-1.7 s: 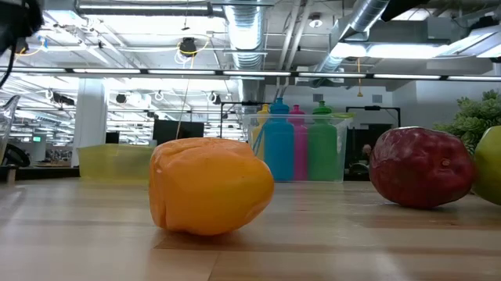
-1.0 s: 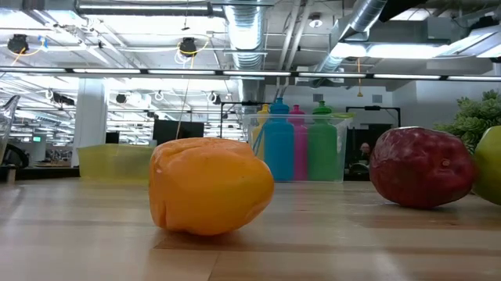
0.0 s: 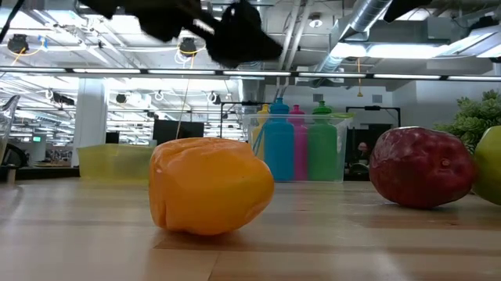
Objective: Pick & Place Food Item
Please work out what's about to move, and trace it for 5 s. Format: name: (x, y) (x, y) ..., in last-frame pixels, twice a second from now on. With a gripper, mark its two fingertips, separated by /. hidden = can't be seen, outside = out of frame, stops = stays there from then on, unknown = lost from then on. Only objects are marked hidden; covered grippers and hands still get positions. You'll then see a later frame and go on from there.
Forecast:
orange bell pepper: (210, 186) (215, 184) (220, 182) (257, 62) hidden hidden hidden hidden hidden hidden hidden
robot's left gripper: (280, 41)/outside (287, 157)/(195, 147) (248, 200)/(157, 203) (285, 92)/(265, 69) outside outside outside outside outside outside outside

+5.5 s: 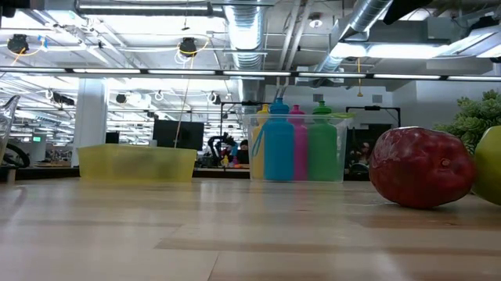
robot's right gripper: outside/(386, 24) outside/(386, 24) outside/(386, 24) outside/(386, 24) (397, 2)/(385, 26) (394, 26)/(381, 43) (399, 21)/(384, 40) (411, 18)/(391, 41) outside/(459, 25) outside outside

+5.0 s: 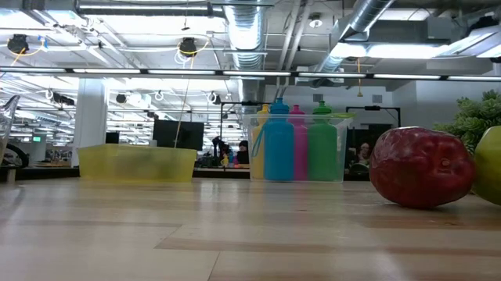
yellow pear: hidden hidden hidden (302, 2) (296, 3) (293, 3) (293, 3) (287, 5) (289, 6) (289, 6) (224, 5)
robot's left gripper: outside outside outside outside (230, 10)/outside (243, 7)/outside outside outside (298, 10)/outside (297, 6)/outside (281, 0)/outside

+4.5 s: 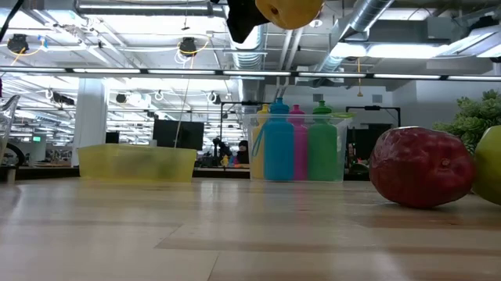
red apple: (422, 167) (422, 167) (422, 167) (422, 167) (422, 167) (422, 167) (422, 167) (422, 167) (424, 167) (452, 166) (446, 158)
yellow pear: (289, 6) (219, 5) (98, 13) (5, 43) (2, 72) (2, 91) (2, 98) stops
robot's left gripper: (297, 6)/outside (277, 1)/outside (78, 15)/outside outside outside outside outside outside outside (76, 3)/outside (89, 9)/outside
robot's right gripper: outside outside outside outside outside outside outside/(350, 4) (419, 61)/(394, 92) (490, 106)/(380, 124) (491, 200)/(387, 179) (474, 190)/(407, 175)

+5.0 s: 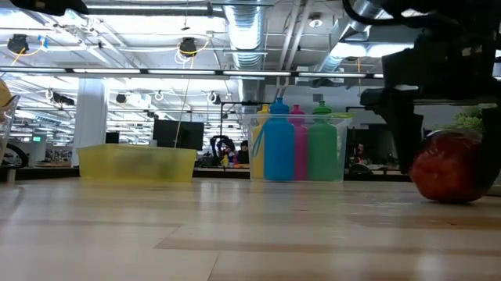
red apple: (452, 166) (373, 49) (323, 2) (310, 2) (307, 2) (303, 1) (301, 1) hidden hidden (301, 0) (304, 1)
robot's left gripper: (89, 9)/outside (112, 13)/outside outside (263, 4)/outside outside outside outside outside outside outside outside
robot's right gripper: (475, 191)/(405, 175) (405, 86)/(361, 93) outside outside outside outside outside outside outside outside outside

